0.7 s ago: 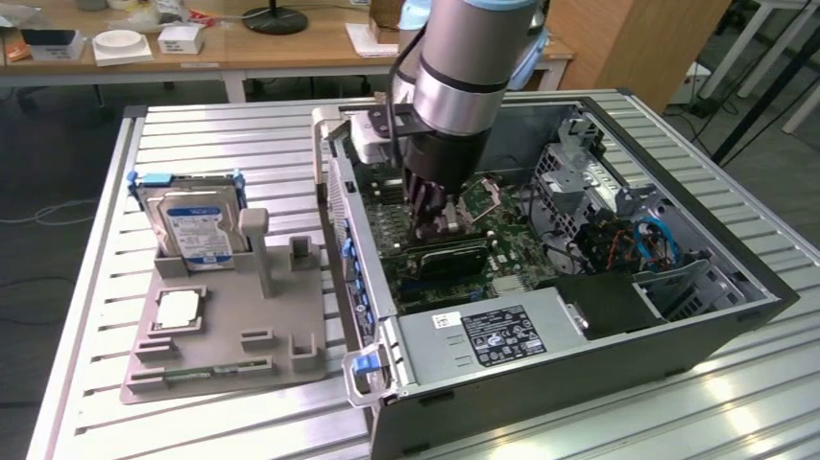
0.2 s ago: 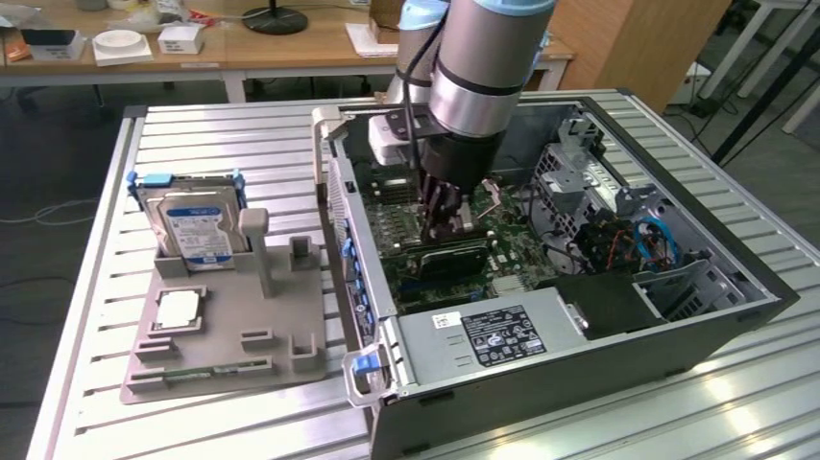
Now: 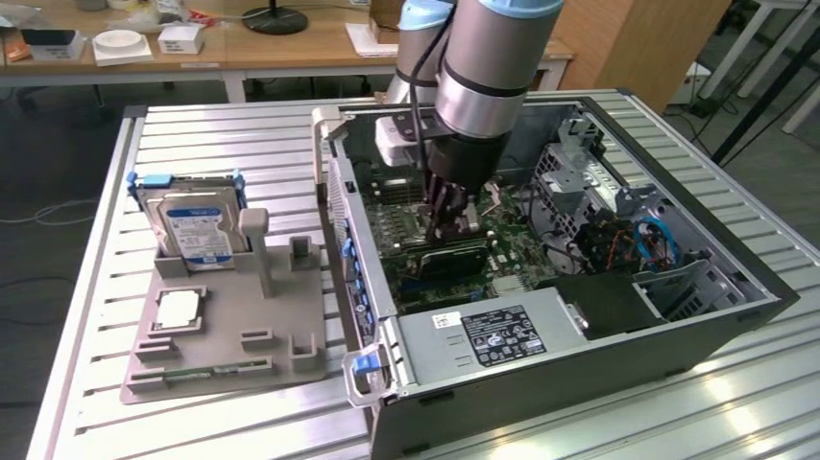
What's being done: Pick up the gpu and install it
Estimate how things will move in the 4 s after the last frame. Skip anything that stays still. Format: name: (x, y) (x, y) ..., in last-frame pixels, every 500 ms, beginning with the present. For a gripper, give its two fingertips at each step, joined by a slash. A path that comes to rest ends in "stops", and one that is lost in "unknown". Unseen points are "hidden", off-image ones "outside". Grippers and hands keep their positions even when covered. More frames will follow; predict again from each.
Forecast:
gripper: (435, 242)/(435, 242) (447, 242)/(447, 243) (448, 246)/(448, 247) (447, 250)/(448, 251) (448, 249)/(448, 249) (451, 237)/(451, 238) (455, 225)/(455, 225) (457, 216)/(458, 216) (457, 216)/(458, 216)

